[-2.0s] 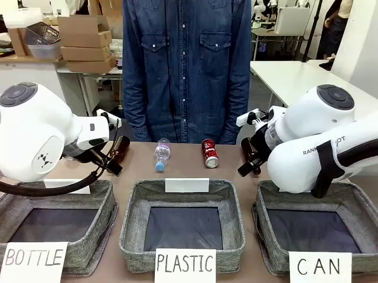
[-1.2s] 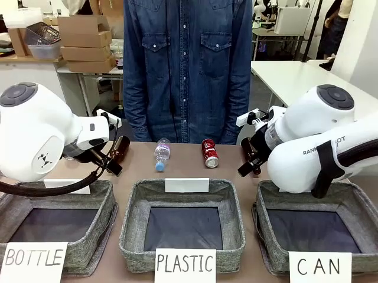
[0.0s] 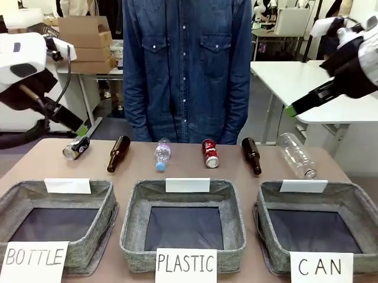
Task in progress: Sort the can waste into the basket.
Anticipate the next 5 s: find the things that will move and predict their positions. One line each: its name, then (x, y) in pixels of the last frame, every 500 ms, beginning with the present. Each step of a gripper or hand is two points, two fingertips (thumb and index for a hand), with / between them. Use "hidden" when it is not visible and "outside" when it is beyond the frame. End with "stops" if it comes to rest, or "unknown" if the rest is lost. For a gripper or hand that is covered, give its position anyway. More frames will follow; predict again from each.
brown glass bottle: (251, 154) (251, 154) (251, 154) (251, 154) (251, 154) (219, 116) (186, 77) (180, 66) (181, 63) (149, 100) (93, 164)
hand on the left: outside outside outside outside outside outside outside outside (191, 55)/(181, 77) (158, 96)/(144, 111) (103, 165)/(82, 168)
hand on the right: outside outside outside (220, 145)/(224, 152) (243, 141)/(261, 147) (218, 105)/(222, 116) (193, 68)/(183, 85) (191, 61)/(179, 79) (195, 62)/(183, 79) (203, 84)/(195, 98) (214, 120)/(213, 129)
robot's left gripper: (81, 131)/(56, 116) (69, 130)/(64, 131) (38, 101)/(50, 132) (42, 100)/(51, 132) (45, 105)/(45, 129) (38, 116)/(15, 117) (41, 118)/(18, 119) (65, 124)/(44, 123) outside outside outside
robot's right gripper: (315, 98)/(289, 110) (299, 124)/(284, 118) (305, 116)/(311, 80) (302, 119)/(307, 81) (306, 119)/(312, 81) stops

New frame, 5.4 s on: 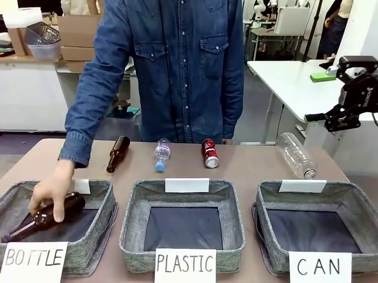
black drink can: (76, 147) (76, 147) (76, 147) (76, 147) (77, 147) (82, 145) (82, 145) (81, 146) (80, 145) (78, 145) (76, 138)
brown glass bottle: (48, 215) (56, 224) (60, 229) stops
small plastic bottle with blue cap: (162, 154) (162, 154) (162, 154) (162, 154) (162, 154) (162, 154) (163, 154) (162, 121) (165, 92) (172, 70) (174, 177)
hand on the left: (59, 220)/(33, 213) (113, 157)/(101, 157) (146, 119)/(142, 123) outside outside (158, 126)/(156, 131) (170, 143)/(155, 150) (170, 113)/(159, 132) (167, 85)/(170, 104) (165, 67)/(184, 79) (173, 160)/(167, 192)
robot's left gripper: outside outside outside (34, 113)/(20, 115) (79, 138)/(61, 135) (88, 145)/(71, 140) (86, 140)/(68, 135) (89, 144)/(72, 140) (84, 145)/(79, 144) (84, 145)/(77, 143) (84, 143)/(77, 141)

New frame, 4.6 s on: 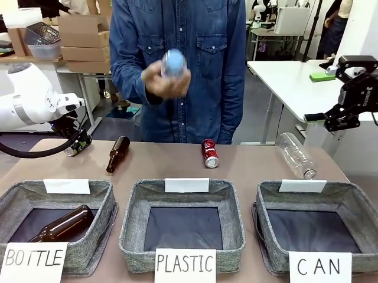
black drink can: (78, 144) (76, 137) (19, 110) (0, 136) (47, 156) (159, 194) (266, 209) (293, 212) (300, 211) (307, 210) (307, 213)
brown glass bottle: (119, 153) (119, 153) (119, 153) (119, 153) (119, 153) (119, 153) (119, 153) (128, 142) (140, 129) (151, 116) (176, 57)
small plastic bottle with blue cap: (173, 66) (174, 205) (169, 231) stops
hand on the left: (165, 64)/(187, 74) (175, 185)/(162, 221) (180, 219)/(159, 242) (172, 158)/(159, 171) (165, 121)/(166, 130) outside outside outside outside (151, 112)/(149, 132) (168, 59)/(179, 73)
robot's left gripper: (84, 145)/(77, 143) (83, 137)/(76, 136) (27, 111)/(27, 111) outside outside/(7, 140) (177, 246)/(191, 225) (282, 233)/(289, 216) (317, 235)/(319, 221) (324, 235)/(327, 210) (321, 231)/(324, 205) (302, 217)/(305, 188)
robot's right gripper: (305, 118)/(311, 79) (305, 118)/(311, 79) (306, 118)/(311, 79) (306, 118)/(311, 79) (310, 117)/(315, 79) outside outside outside outside outside outside

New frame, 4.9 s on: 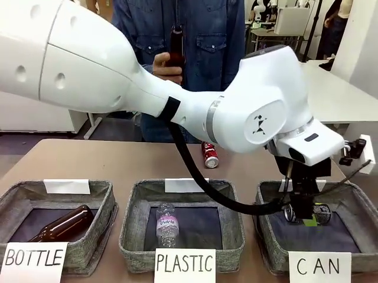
brown glass bottle: (176, 57) hidden (151, 63) (87, 146) (37, 213) (41, 218) (44, 221) stops
hand on the left: (169, 57)/(181, 71) (165, 68)/(171, 83) (144, 66)/(158, 77) (93, 145)/(79, 155) (64, 198)/(31, 207) (122, 153)/(108, 159) (157, 125)/(155, 130) outside outside outside outside
hand on the right: outside outside outside outside (219, 148)/(223, 154) outside outside outside (217, 149)/(221, 154) (251, 132)/(260, 140) (276, 148)/(301, 150)
robot's left gripper: (312, 223)/(316, 193) (222, 174)/(224, 148) (77, 135)/(79, 114) outside outside outside outside outside outside (11, 143)/(5, 152) (15, 148)/(5, 156)
robot's right gripper: outside outside (345, 125)/(343, 95) (303, 126)/(297, 94) (295, 124)/(287, 92) (296, 124)/(288, 92) (296, 124)/(288, 92) (301, 127)/(286, 102) (286, 121)/(263, 111) (285, 122)/(262, 112) (259, 135)/(237, 127)

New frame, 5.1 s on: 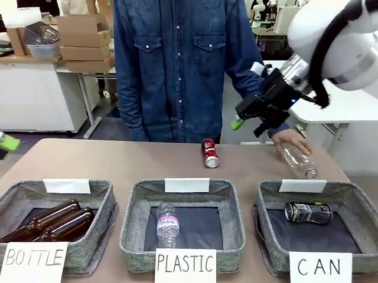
small plastic bottle with blue cap: (167, 229) (167, 229) (167, 229) (167, 229) (165, 228) (153, 227) (145, 227) (148, 228) stops
large clear plastic bottle: (297, 156) (265, 139) (194, 77) (180, 79) (182, 157) (184, 206) (187, 224) stops
hand on the right: (279, 154)/(308, 153) (250, 131)/(278, 136) (197, 68)/(192, 95) (183, 68)/(181, 97) (184, 134)/(198, 171) (182, 173)/(195, 196) (210, 117)/(209, 131) (211, 138)/(213, 146) outside outside outside
robot's right gripper: (256, 136)/(234, 127) (293, 125)/(274, 115) (325, 130)/(306, 118) (334, 136)/(316, 122) (332, 137)/(314, 123) (331, 136)/(313, 122) (337, 135)/(319, 121) (281, 126)/(260, 118) (228, 132)/(205, 134) (220, 148)/(199, 151) (219, 151)/(198, 155)

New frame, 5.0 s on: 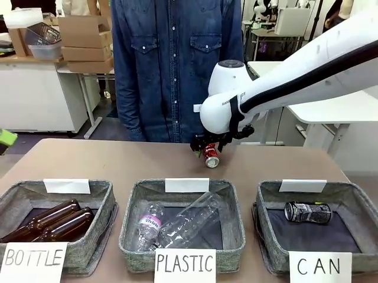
red drink can: (210, 153) (210, 153) (208, 153) (209, 151) (225, 146) (273, 146) (327, 168) (324, 175) (320, 219) (315, 242) (315, 243)
robot's right gripper: (219, 151)/(198, 155) (219, 160)/(198, 164) (213, 162)/(202, 163) (212, 162)/(206, 163) (225, 160)/(223, 160) (280, 163)/(279, 164) (333, 187)/(333, 189) (336, 182)/(330, 195) (335, 182)/(330, 196) (333, 177)/(325, 191) (320, 142)/(320, 128)

